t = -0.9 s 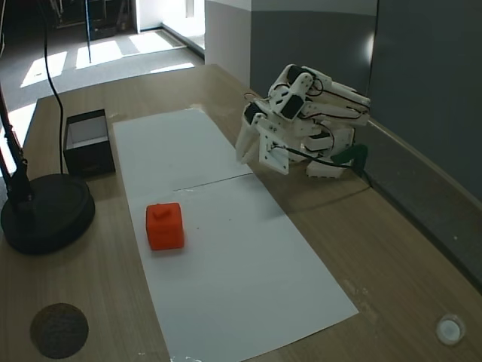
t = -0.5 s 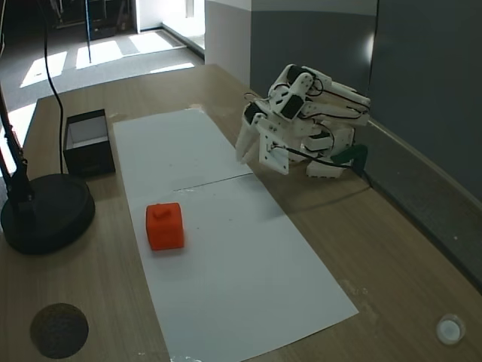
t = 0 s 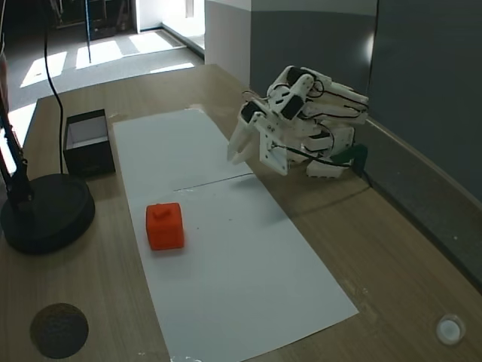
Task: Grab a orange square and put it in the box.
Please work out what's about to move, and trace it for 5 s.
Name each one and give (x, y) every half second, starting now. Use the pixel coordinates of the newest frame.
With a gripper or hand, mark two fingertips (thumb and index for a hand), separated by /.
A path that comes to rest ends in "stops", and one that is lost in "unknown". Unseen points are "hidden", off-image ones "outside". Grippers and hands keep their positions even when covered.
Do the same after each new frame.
orange cube: (165, 226) (165, 226) (165, 226) (165, 226) (165, 226) (165, 223) (152, 181) (106, 71) (98, 77) (93, 110) (87, 141)
white robot gripper: (229, 160)/(234, 163) (215, 97)/(235, 130) (174, 140)/(216, 151) (152, 192)/(200, 187) (144, 222)/(192, 209) (144, 232)/(185, 217) (137, 186)/(170, 177) (94, 64)/(120, 73) (87, 68)/(109, 83) (81, 101)/(103, 115) (85, 105)/(105, 116)
bystander's hand: outside (38, 41)/(33, 48) (34, 48)/(27, 58) outside (32, 28)/(37, 33) (41, 13)/(45, 21) (38, 29)/(42, 31) outside outside (13, 49)/(17, 52) outside

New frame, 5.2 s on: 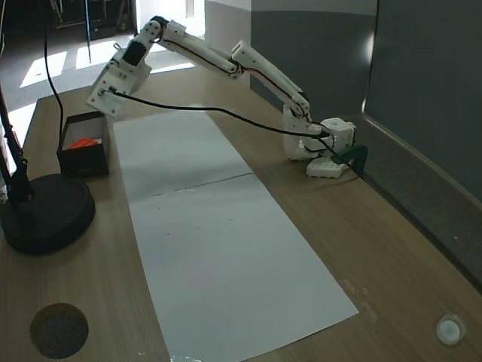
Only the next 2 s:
white robot gripper: (89, 99)/(108, 109) (153, 21)/(157, 27) (214, 18)/(216, 23) (233, 56)/(234, 60) (220, 87)/(221, 91)

